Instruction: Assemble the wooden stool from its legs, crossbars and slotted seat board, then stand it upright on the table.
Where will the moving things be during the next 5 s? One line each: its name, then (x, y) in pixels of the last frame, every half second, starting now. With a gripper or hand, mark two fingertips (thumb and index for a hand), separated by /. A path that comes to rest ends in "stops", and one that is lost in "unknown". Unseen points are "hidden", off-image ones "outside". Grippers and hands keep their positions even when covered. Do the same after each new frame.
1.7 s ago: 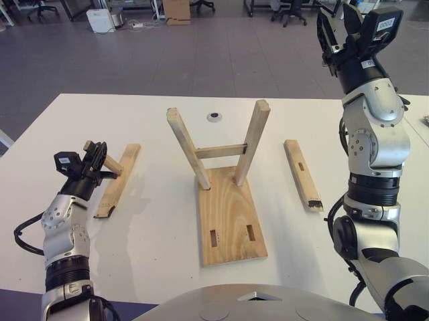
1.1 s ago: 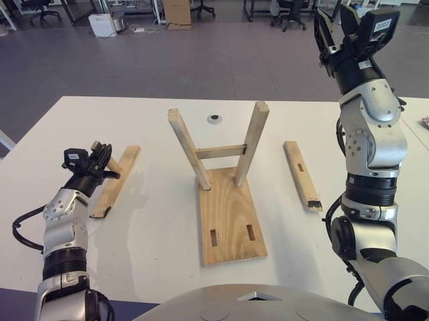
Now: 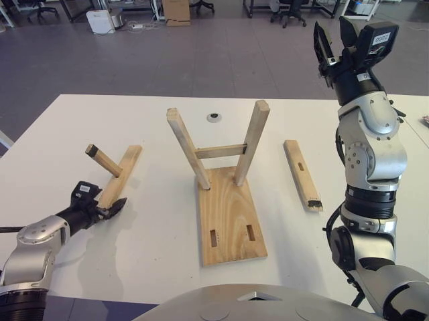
wooden leg with crossbar: (116, 175) (113, 151) (109, 92) (183, 18) (242, 31) (261, 43) (275, 117) (263, 179) (257, 191) (258, 194) (255, 197)
left gripper: (109, 198)/(127, 198) (104, 174)/(119, 175) (96, 121)/(112, 123) (149, 58)/(167, 64) (194, 70)/(211, 78) (162, 68)/(173, 75) (83, 120)/(100, 119) (55, 149)/(77, 146) (68, 140)/(88, 138) (74, 138)/(95, 137) (78, 139)/(98, 138)
right gripper: (316, 21)/(340, 17) (314, 24)/(338, 19) (305, 17)/(327, 14) (282, 0)/(311, 0) (276, 0)/(302, 0) (295, 0)/(310, 0) (288, 76)/(301, 88) (263, 149)/(270, 170) (260, 165)/(263, 186) (260, 169)/(264, 191) (255, 172)/(261, 195)

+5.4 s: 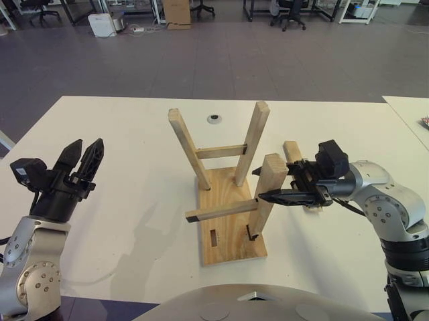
wooden seat board with two legs: (225, 189) (224, 187) (224, 187) (224, 187) (224, 186) (222, 184) (216, 183) (214, 174) stops
wooden leg with crossbar: (252, 197) (249, 192) (250, 194) (251, 196) (256, 199) (258, 201) (250, 200) (248, 188) stops
slotted wooden leg: (302, 175) (302, 175) (302, 175) (302, 175) (302, 175) (302, 175) (302, 175) (302, 175) (302, 175) (298, 151) (282, 63)
left gripper: (81, 139)/(101, 138) (82, 140)/(102, 139) (83, 140)/(102, 139) (83, 140)/(103, 139) (86, 138)/(106, 137) (90, 135)/(110, 135) (96, 137)/(115, 136) (100, 139)/(119, 138) (101, 147)/(120, 144) (103, 133)/(120, 130) (110, 56)/(124, 57)
right gripper: (251, 173)/(258, 195) (249, 167)/(254, 191) (249, 170)/(255, 193) (250, 173)/(255, 195) (256, 178)/(262, 200) (260, 182)/(267, 205) (251, 181)/(257, 204) (255, 181)/(254, 206) (279, 182)/(286, 194) (295, 162)/(312, 160) (280, 84)/(298, 75)

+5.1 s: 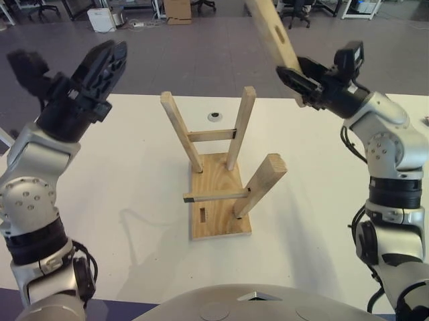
wooden seat board with two legs: (214, 172) (214, 172) (214, 172) (214, 172) (214, 172) (214, 172) (214, 172) (218, 171) (223, 172) (225, 170) (220, 163)
wooden leg with crossbar: (248, 185) (248, 185) (248, 185) (248, 185) (248, 185) (248, 185) (248, 185) (256, 183) (268, 183) (277, 178) (272, 167)
slotted wooden leg: (279, 45) (214, 54) (204, 58) (153, 63) (65, 89) (135, 183) (162, 193) (176, 189) (193, 194) (207, 197) (209, 190)
left gripper: (112, 41)/(125, 43) (137, 0)/(161, 0) (152, 0)/(173, 1) (108, 13)/(126, 14) (33, 58)/(46, 66) (137, 164)/(138, 184) (162, 175)/(162, 195) (180, 172)/(180, 192) (198, 177)/(201, 198) (212, 181)/(220, 202) (213, 174)/(223, 194)
right gripper: (277, 69)/(296, 58) (234, 87)/(244, 65) (230, 95)/(237, 73) (269, 84)/(276, 69) (341, 76)/(349, 75) (300, 162)/(316, 161) (293, 152)/(308, 149) (284, 159)/(300, 155) (271, 183)/(286, 174) (262, 196)/(277, 182) (253, 204)/(267, 187)

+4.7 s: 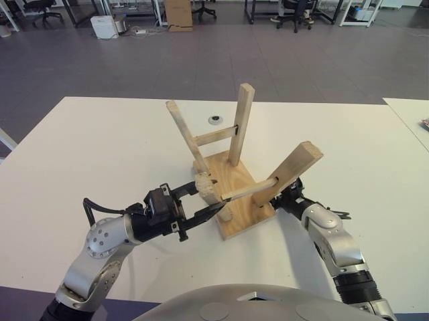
wooden seat board with two legs: (225, 169) (217, 160) (216, 156) (229, 156) (229, 155) (220, 152) (218, 154) (221, 153) (225, 150) (226, 149) (227, 147)
wooden leg with crossbar: (279, 175) (268, 162) (264, 157) (271, 165) (267, 166) (247, 169) (244, 170) (254, 164) (265, 156) (271, 151) (278, 145)
slotted wooden leg: (212, 197) (207, 186) (204, 182) (206, 179) (199, 172) (177, 167) (175, 168) (188, 167) (202, 165) (212, 164) (222, 162)
left gripper: (217, 181)/(227, 201) (210, 170)/(221, 189) (207, 166)/(218, 185) (210, 165)/(216, 185) (204, 159)/(207, 178) (186, 174)/(196, 194) (174, 182)/(186, 205) (184, 183)/(197, 208) (192, 182)/(206, 206) (189, 184)/(205, 206) (186, 186)/(204, 206)
right gripper: (261, 195)/(276, 180) (247, 210)/(261, 192) (252, 213)/(263, 193) (272, 187)/(282, 171) (263, 199)/(273, 182) (247, 203)/(257, 186) (245, 217)/(254, 197) (243, 203)/(256, 184) (239, 180)/(255, 160) (234, 163)/(250, 142) (229, 146)/(245, 124)

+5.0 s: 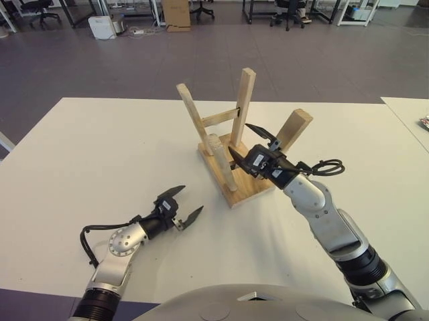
wooden seat board with two legs: (227, 147) (229, 146) (224, 144) (221, 144) (217, 145) (214, 143) (223, 140) (241, 139) (258, 138) (262, 143) (256, 153)
wooden leg with crossbar: (278, 145) (278, 144) (264, 149) (254, 153) (252, 151) (249, 145) (243, 134) (233, 122) (224, 109) (212, 112) (199, 124)
slotted wooden leg: (222, 162) (222, 162) (202, 159) (189, 158) (190, 159) (191, 157) (193, 151) (198, 143) (203, 135) (202, 144) (199, 163)
left gripper: (186, 186)/(204, 206) (166, 81)/(198, 100) (153, 42)/(193, 58) (132, 18)/(183, 23) (159, 50)/(203, 53) (181, 43)/(221, 46) (174, 42)/(214, 45) (166, 86)/(200, 90) (159, 129)/(185, 135) (168, 157)/(186, 164) (188, 176)/(196, 183)
right gripper: (229, 146)/(245, 124) (284, 92)/(311, 75) (284, 92)/(312, 77) (269, 60)/(302, 43) (252, 76)/(282, 62) (240, 82)/(266, 73) (251, 81)/(277, 75) (271, 110)/(296, 103) (292, 139)/(314, 132) (292, 159)/(307, 151) (278, 172)/(282, 165)

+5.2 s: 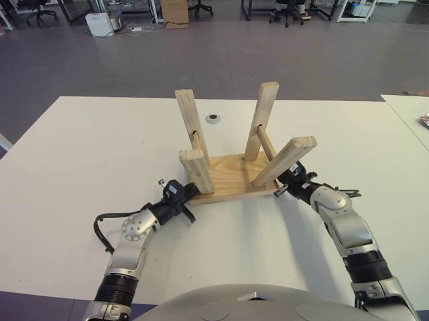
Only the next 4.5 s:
wooden seat board with two legs: (254, 157) (250, 161) (247, 161) (242, 162) (243, 160) (242, 159) (240, 159) stops
wooden leg with crossbar: (194, 129) (190, 130) (186, 131) (181, 132) (187, 129) (195, 132) (197, 135) (196, 136) stops
slotted wooden leg: (197, 171) (188, 172) (185, 173) (179, 174) (179, 156) (189, 132) (194, 125) (193, 125) stops
left gripper: (196, 183)/(200, 190) (167, 184)/(165, 190) (176, 187)/(174, 193) (176, 194)/(173, 200) (174, 191)/(172, 196) (174, 178)/(172, 183) (176, 174)/(176, 183) (179, 177)/(182, 193) (183, 180)/(187, 201) (185, 183)/(188, 198)
right gripper: (273, 177)/(272, 170) (281, 188)/(280, 182) (274, 192)/(272, 186) (268, 193)/(266, 188) (271, 194)/(270, 190) (280, 185)/(280, 181) (278, 182)/(280, 175) (268, 189)/(274, 177) (261, 195)/(270, 179) (262, 198)/(270, 183)
passerby's hand: outside (327, 17)/(328, 21) (203, 20)/(206, 25) (87, 22)/(93, 27) outside outside outside outside outside outside

